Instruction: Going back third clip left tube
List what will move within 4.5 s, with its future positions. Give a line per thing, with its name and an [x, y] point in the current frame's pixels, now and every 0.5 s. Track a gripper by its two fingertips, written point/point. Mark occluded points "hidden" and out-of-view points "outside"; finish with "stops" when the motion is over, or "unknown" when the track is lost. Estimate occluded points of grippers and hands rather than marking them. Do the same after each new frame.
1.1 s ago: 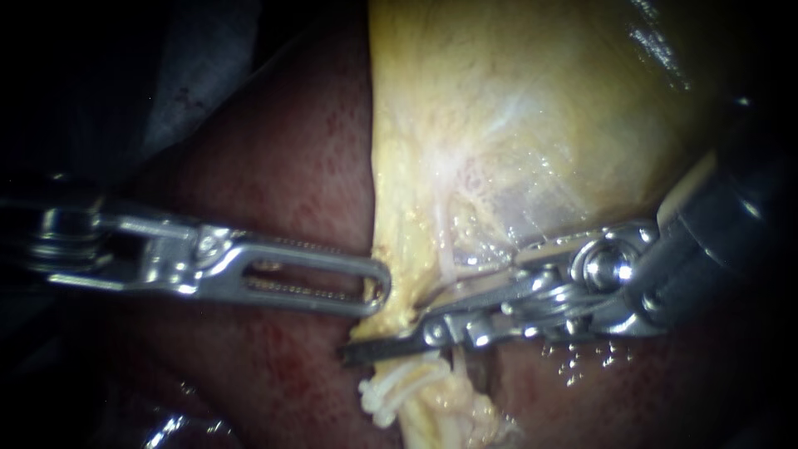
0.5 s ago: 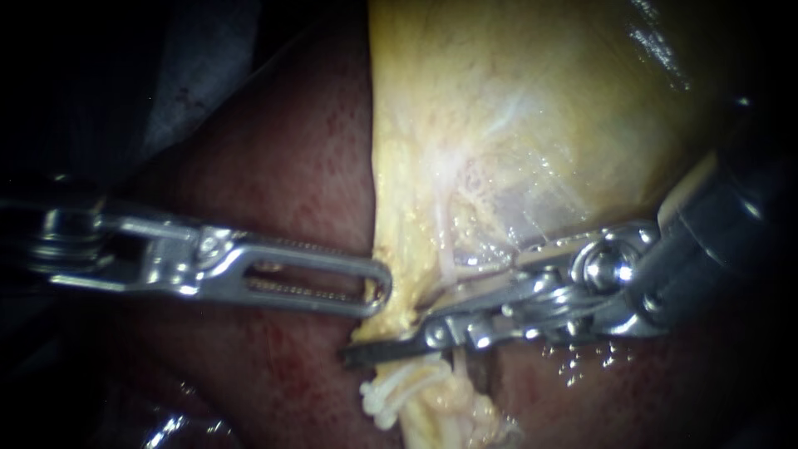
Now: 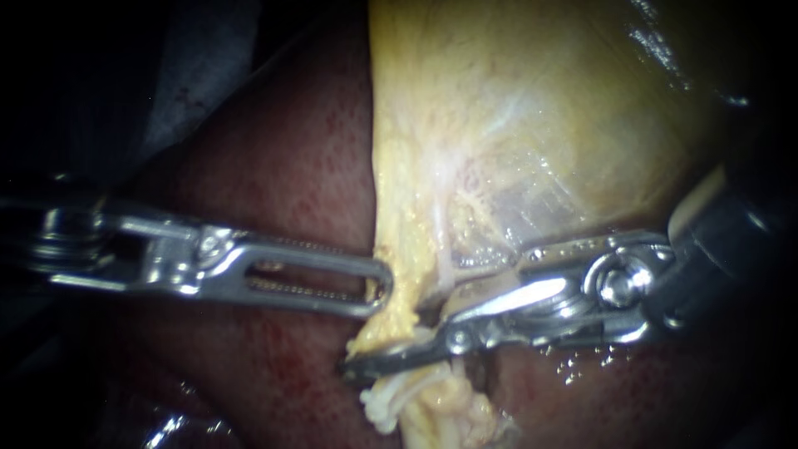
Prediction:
white surgical clip: [390, 352] [390, 353] [374, 353] [380, 345] [387, 337] [389, 335] [391, 335] [393, 335] [407, 335] [425, 333]
yellowish tube (cystic duct): [404, 353] [404, 354] [390, 353] [396, 352] [402, 351] [405, 350] [407, 350] [408, 350] [418, 350] [433, 349]
left gripper: [393, 287]/[388, 279] [393, 287]/[388, 279] [389, 292]/[384, 283] [388, 286]/[383, 278] [388, 281]/[383, 273] [390, 280]/[385, 273] [392, 281]/[387, 275] [395, 281]/[390, 275] [411, 280]/[405, 273] [434, 278]/[428, 272]
right gripper: [339, 372]/[348, 359] [338, 373]/[347, 360] [323, 373]/[333, 360] [338, 387]/[351, 346] [354, 400]/[369, 332] [398, 379]/[414, 304] [466, 346]/[478, 269] [563, 309]/[565, 228] [595, 299]/[592, 217] [596, 303]/[591, 221]

